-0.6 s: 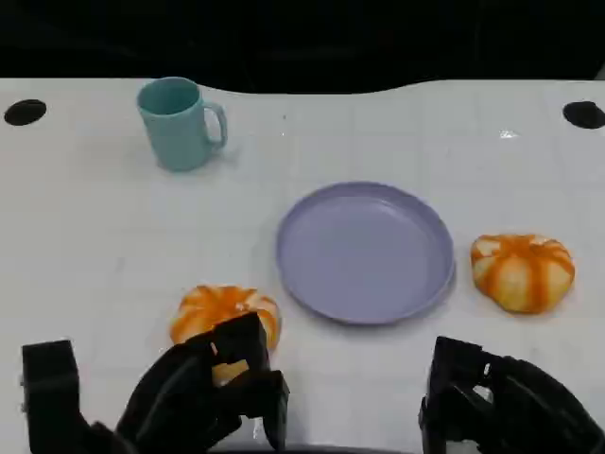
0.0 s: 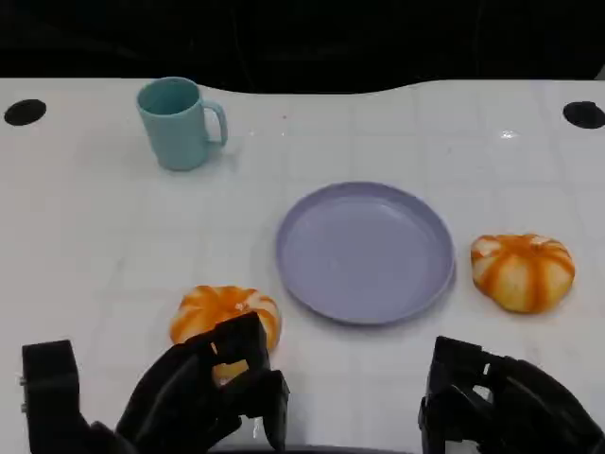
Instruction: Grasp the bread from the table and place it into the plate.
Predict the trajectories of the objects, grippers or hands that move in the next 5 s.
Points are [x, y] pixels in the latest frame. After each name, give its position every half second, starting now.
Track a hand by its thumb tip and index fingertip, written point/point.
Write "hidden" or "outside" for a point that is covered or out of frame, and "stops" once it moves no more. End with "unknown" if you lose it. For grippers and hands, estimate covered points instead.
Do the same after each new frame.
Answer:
orange striped bread roll: [225, 332] [225, 332] [225, 332] [225, 332] [225, 332] [226, 330] [229, 323] [221, 310] [224, 274] [255, 232] [301, 221]
left robot hand: [280, 449]/[263, 373] [263, 428]/[264, 335] [247, 407]/[266, 297] [232, 388]/[266, 267] [223, 377]/[258, 268] [220, 371]/[252, 289] [228, 366]/[253, 297] [230, 345]/[243, 287] [239, 308]/[243, 250] [268, 266]/[272, 204] [309, 254]/[319, 192]

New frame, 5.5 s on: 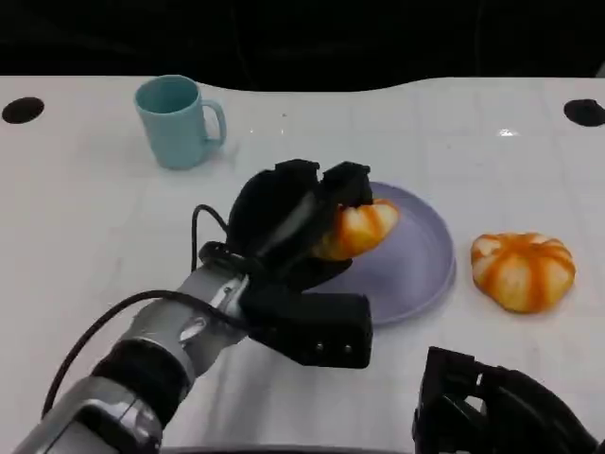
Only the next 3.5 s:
orange striped bread roll: [350, 230] [358, 248] [347, 268] stops
left robot hand: [351, 262]/[370, 202] [337, 287]/[379, 224] [351, 282]/[379, 198] [335, 306]/[363, 213] [318, 333]/[344, 245] [299, 362]/[323, 288] [283, 415]/[295, 351] [273, 450]/[277, 391]

